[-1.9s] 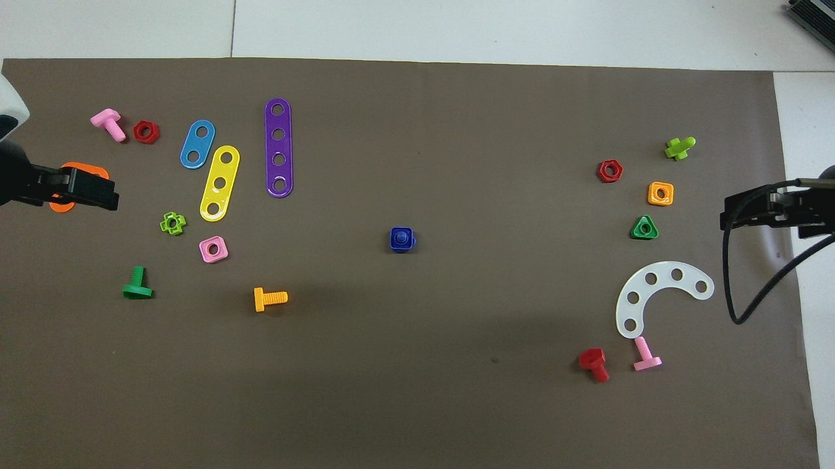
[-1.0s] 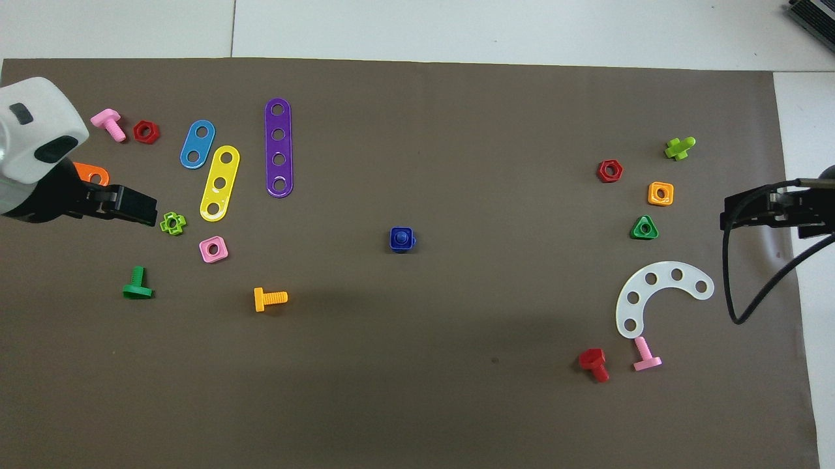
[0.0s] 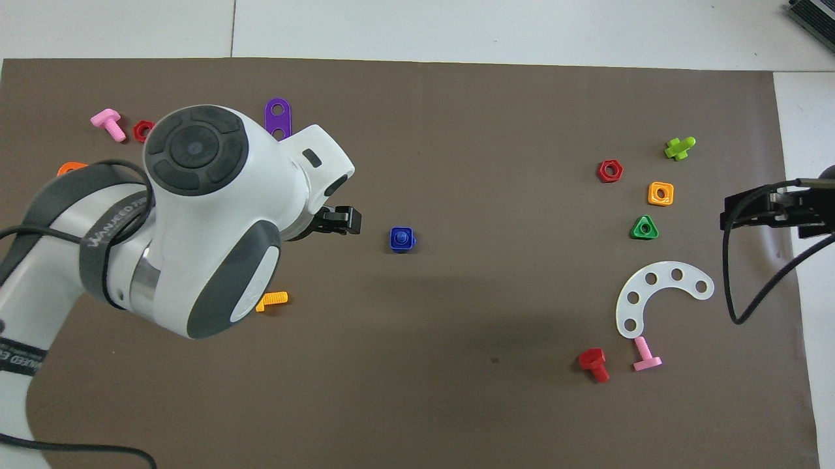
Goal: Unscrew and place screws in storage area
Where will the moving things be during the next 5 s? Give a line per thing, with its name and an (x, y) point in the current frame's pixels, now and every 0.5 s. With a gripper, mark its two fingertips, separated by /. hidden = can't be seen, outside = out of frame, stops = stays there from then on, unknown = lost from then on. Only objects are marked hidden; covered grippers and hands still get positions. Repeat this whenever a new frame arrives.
robot's left gripper: (342, 228)/(284, 223) (388, 233)/(338, 228) (422, 236)/(378, 231) (422, 229)/(381, 224) (420, 231)/(381, 226) (419, 233)/(382, 228) (415, 239)/(380, 233) (416, 240)/(382, 234) stops

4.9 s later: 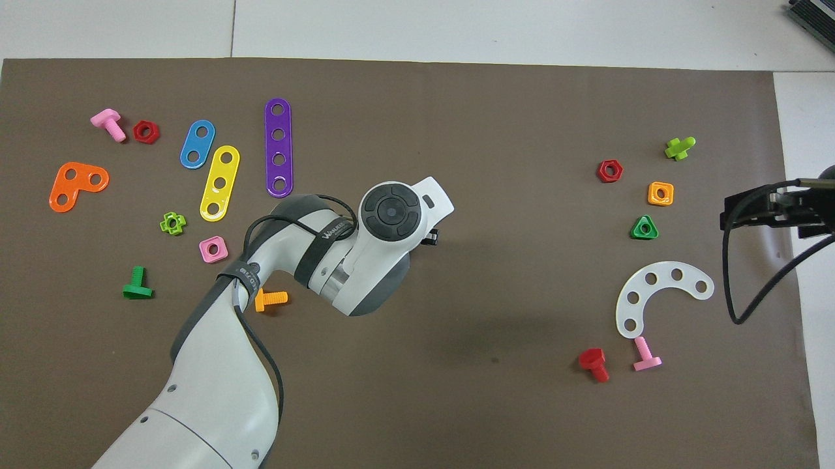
blue square nut: hidden hidden hidden hidden (358, 217) (309, 222) (275, 225) stops
robot's left gripper: (412, 238)/(388, 233) (410, 235)/(388, 231) (409, 232)/(386, 229) (406, 226)/(382, 224) (364, 210)/(340, 206) (294, 215)/(273, 207) (284, 220)/(244, 203) (173, 227)/(116, 212) (67, 236)/outside (99, 234)/(24, 233) (115, 233)/(46, 233)
robot's right gripper: (799, 230)/(725, 223) (799, 230)/(725, 223) (799, 230)/(725, 223) (799, 230)/(725, 223) (799, 230)/(724, 223) (799, 230)/(724, 223) (789, 226)/(716, 220) (660, 210)/(596, 209) (480, 219)/(428, 213) (422, 236)/(376, 235) (421, 236)/(388, 235)

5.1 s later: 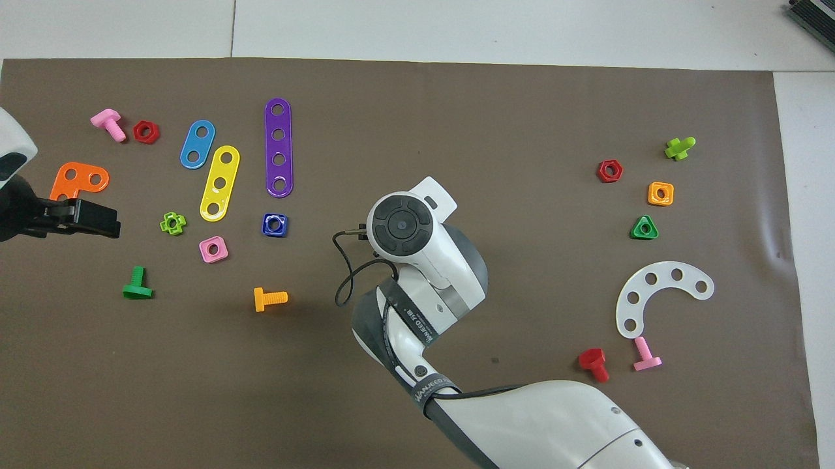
blue triangular-head screw: hidden hidden hidden hidden (561, 190) (588, 208) (603, 229) stops
robot's right gripper: (419, 236)/(390, 236) (412, 236)/(392, 235) (410, 234)/(392, 234) (405, 230)/(396, 230) (505, 184)/(494, 184) (610, 200)/(600, 200) (613, 227)/(603, 227) (620, 225)/(590, 223) (711, 199)/(653, 195) (791, 227)/(719, 221) (796, 240)/(724, 230)

